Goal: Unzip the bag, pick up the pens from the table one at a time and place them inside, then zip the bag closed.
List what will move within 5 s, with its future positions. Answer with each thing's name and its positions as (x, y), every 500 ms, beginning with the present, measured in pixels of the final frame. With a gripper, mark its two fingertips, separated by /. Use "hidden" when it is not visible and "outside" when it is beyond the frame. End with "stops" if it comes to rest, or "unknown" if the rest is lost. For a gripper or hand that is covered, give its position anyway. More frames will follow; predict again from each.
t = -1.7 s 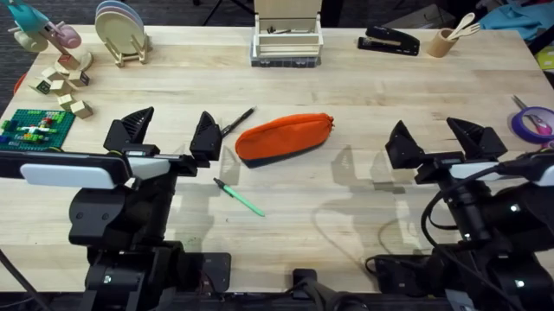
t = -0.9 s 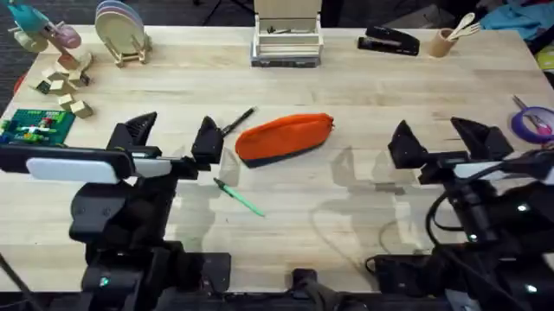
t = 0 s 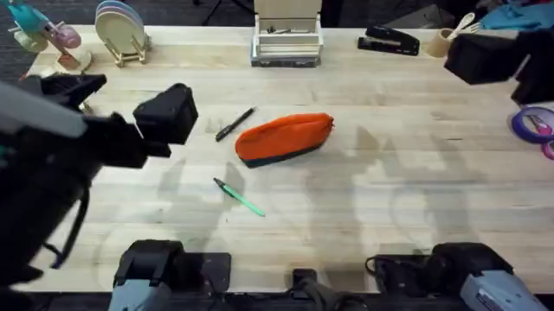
left gripper: (106, 77)/(180, 84) (141, 89)/(201, 107) (177, 102)/(222, 129) (213, 114)/(243, 152) (225, 124)/(245, 150) (236, 134)/(248, 148) (246, 142)/(249, 147) stops
right gripper: (448, 59)/(518, 65) (437, 71)/(501, 70) (426, 84)/(484, 75) (415, 97)/(467, 79) (414, 97)/(465, 79) (413, 98)/(463, 78) (405, 101)/(450, 79) (376, 114)/(408, 82) (381, 118)/(401, 71) (374, 119)/(390, 74) (368, 119)/(380, 78)

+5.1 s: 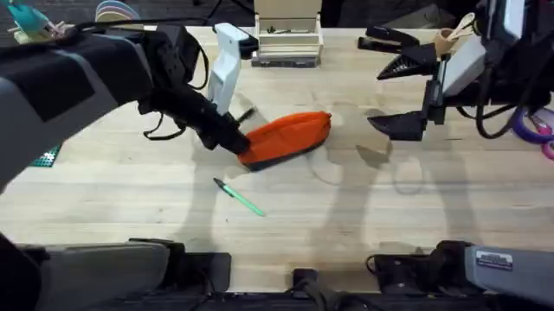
right gripper: (367, 119)/(377, 79) (352, 119)/(358, 92) (337, 119)/(339, 106) (329, 115)/(329, 111) (323, 110)/(323, 106) (298, 116)/(298, 111) (267, 128)/(267, 123) (255, 136)/(254, 131) (244, 168)/(235, 124) (257, 168)/(237, 118) (284, 138)/(281, 93)

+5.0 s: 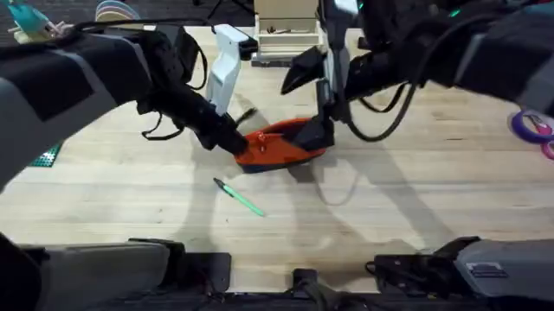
left gripper: (245, 142)/(248, 147) (237, 130)/(259, 156) (229, 119)/(253, 150) (209, 97)/(237, 146) (203, 93)/(233, 149) (203, 94)/(233, 151) (203, 94)/(233, 151) (203, 94)/(233, 151) (203, 94)/(233, 151) (196, 94)/(230, 150) (196, 96)/(231, 139)
right gripper: (284, 138)/(281, 93) (298, 125)/(303, 76) (302, 135)/(300, 84) (305, 137)/(300, 85) (305, 128)/(300, 111) (297, 131)/(294, 125) (294, 139)/(289, 126) (293, 148)/(285, 125) (293, 157)/(281, 124) (292, 151)/(284, 109) (297, 137)/(298, 76)

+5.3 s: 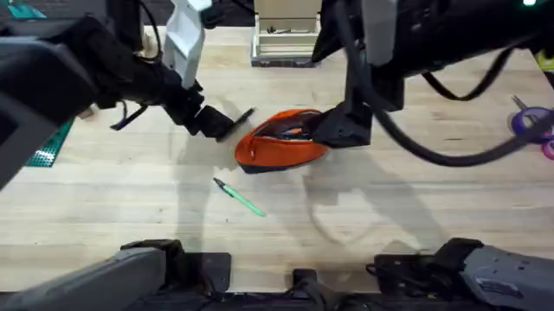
black pen: (235, 124) (235, 124) (235, 124) (234, 123) (229, 114) (224, 106) (260, 106) (306, 109) (315, 118) hidden hidden
left gripper: (205, 98)/(236, 126) (215, 102)/(244, 127) (224, 106)/(251, 128) (232, 108)/(256, 126) (234, 102)/(248, 114) (235, 97)/(241, 103) (267, 100)/(271, 104) (306, 105)/(310, 110) (311, 122)/(316, 127) (303, 128)/(315, 142) (297, 122)/(326, 152)
right gripper: (305, 131)/(313, 61) (307, 132)/(315, 62) (308, 133)/(317, 63) (313, 133)/(323, 62) (325, 130)/(339, 54) (338, 128)/(356, 46) (362, 134)/(386, 51) (389, 143)/(420, 59) stops

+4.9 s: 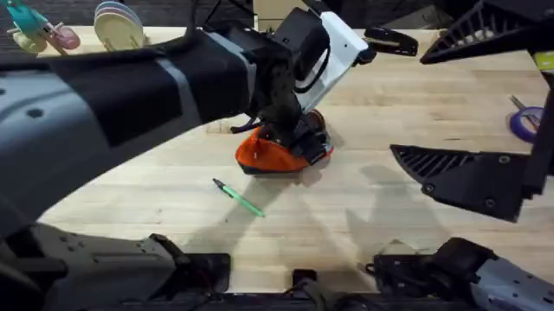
left gripper: (299, 124)/(326, 154) (290, 112)/(326, 144) (260, 130)/(296, 161) (241, 157)/(283, 170) (229, 178)/(275, 167) (225, 198)/(263, 175) (228, 205)/(255, 182) (236, 200)/(245, 192) (237, 195)/(242, 191) (249, 181)/(254, 177) (271, 156)/(276, 154)

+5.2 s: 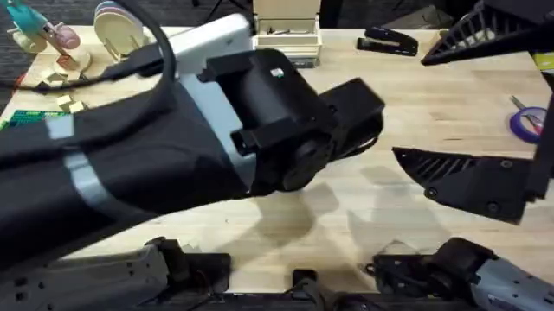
green pen: hidden hidden (315, 105) (311, 123) (296, 139) (288, 149) stops
left gripper: (281, 144)/(287, 143) (304, 116)/(309, 119) (306, 107)/(310, 113) (289, 123)/(293, 129) (279, 131)/(293, 157) (267, 134)/(290, 169) (252, 127)/(281, 156) (235, 125)/(264, 150) (212, 120)/(243, 147) (179, 110)/(213, 150) (192, 119)/(208, 158)

